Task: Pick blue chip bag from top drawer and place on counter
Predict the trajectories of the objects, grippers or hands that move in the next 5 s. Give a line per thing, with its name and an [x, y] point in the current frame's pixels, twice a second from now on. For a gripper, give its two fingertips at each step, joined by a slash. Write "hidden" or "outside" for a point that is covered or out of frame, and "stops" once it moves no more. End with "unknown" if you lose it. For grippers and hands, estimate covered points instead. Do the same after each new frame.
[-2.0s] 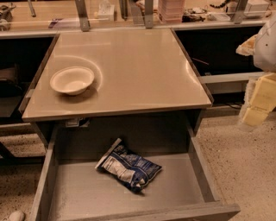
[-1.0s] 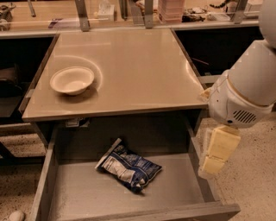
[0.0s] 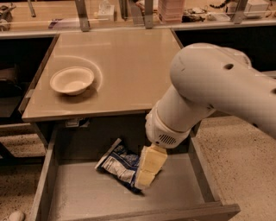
blue chip bag: [129, 166] [129, 166] [129, 166] [129, 166] [129, 166] [129, 166] [129, 166] [129, 166] [129, 166] [128, 167] [125, 171]
robot gripper: [140, 186]/[147, 117] [139, 190]/[145, 120] [133, 192]/[141, 125] [125, 192]/[137, 132] [117, 193]/[132, 138] [113, 197]/[130, 143] [108, 199]/[128, 148] [108, 198]/[129, 149] [110, 197]/[131, 151] [113, 194]/[131, 156] [116, 186]/[128, 166]

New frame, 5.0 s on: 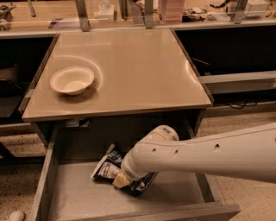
blue chip bag: [125, 171] [125, 170] [131, 166] [139, 159] [147, 152] [162, 146] [176, 135] [178, 120] [180, 105] [162, 103] [156, 103]
robot gripper: [116, 186]/[128, 166] [118, 181]/[127, 168] [124, 174]/[132, 163] [133, 166]/[140, 155] [142, 158]/[149, 147] [156, 150]/[163, 139] [170, 139]/[176, 128] [172, 125]/[178, 113] [174, 111]/[180, 99] [156, 110]/[162, 98] [150, 109]/[157, 97]

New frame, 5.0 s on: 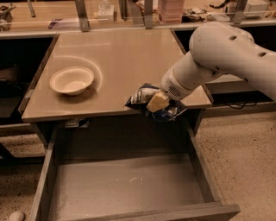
blue chip bag: [156, 103] [153, 102] [160, 95] [172, 82] [170, 68] [161, 60] [152, 60] [151, 69] [150, 72] stops
robot gripper: [150, 109]/[157, 97] [146, 108]/[153, 96] [154, 100]/[160, 88] [166, 87]/[172, 75] [164, 73]/[170, 62] [156, 64]/[162, 54] [147, 63]/[154, 54] [147, 73]/[153, 63] [145, 76]/[152, 66] [145, 77]/[152, 65] [143, 82]/[154, 62]

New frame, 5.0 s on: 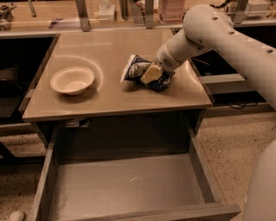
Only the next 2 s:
robot gripper: [143, 82]/[154, 62] [141, 83]/[153, 56] [138, 85]/[152, 50] [140, 74]/[151, 33] [146, 64]/[153, 16]

